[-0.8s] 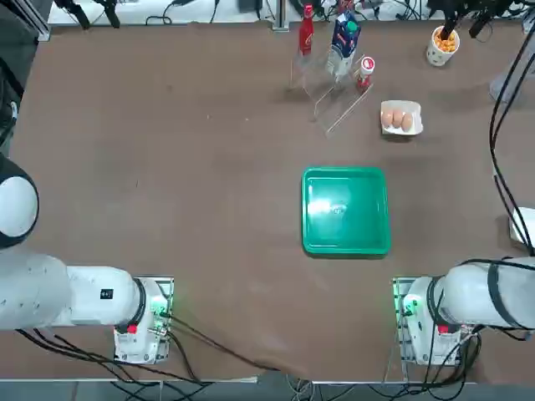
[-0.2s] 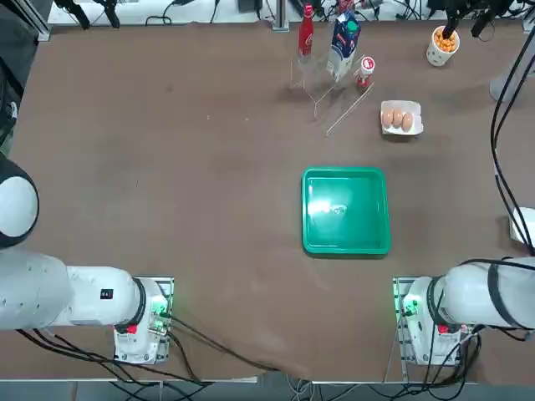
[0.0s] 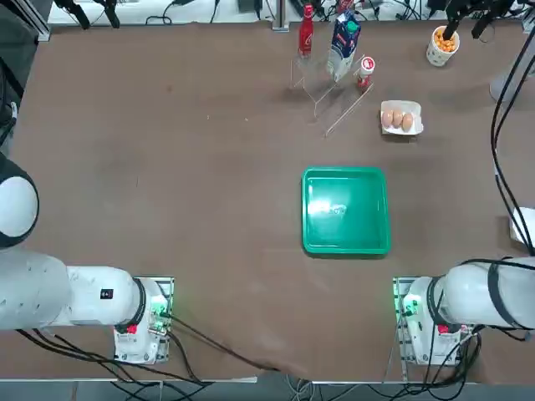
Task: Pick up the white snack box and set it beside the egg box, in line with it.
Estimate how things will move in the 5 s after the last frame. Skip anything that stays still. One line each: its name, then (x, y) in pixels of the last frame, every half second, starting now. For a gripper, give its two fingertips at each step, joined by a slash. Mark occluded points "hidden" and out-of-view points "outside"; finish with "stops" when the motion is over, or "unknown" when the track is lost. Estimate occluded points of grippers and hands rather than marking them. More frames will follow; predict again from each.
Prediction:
right gripper: (446, 39)/(475, 38) (450, 50)/(479, 49) (462, 69)/(491, 69) (494, 113)/(522, 118) (513, 160)/(533, 166) (512, 206)/(533, 214) (509, 214)/(531, 221) (506, 222)/(527, 229) (508, 226)/(521, 230) (512, 226)/(517, 228) outside

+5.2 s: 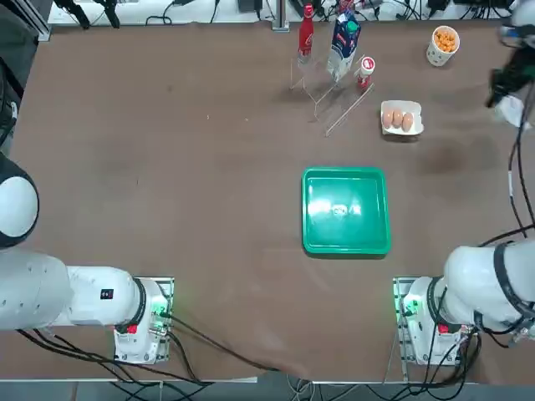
white snack box: (512, 112) (464, 109) (458, 114) (456, 114) stops
right gripper: (488, 106)/(493, 105) (442, 106)/(447, 105) (438, 110)/(443, 109) (436, 113)/(441, 112) (435, 117)/(440, 116) (435, 119)/(441, 119) (431, 115)/(446, 115) (437, 74)/(461, 75) (446, 29)/(474, 31) outside (451, 26)/(480, 23)

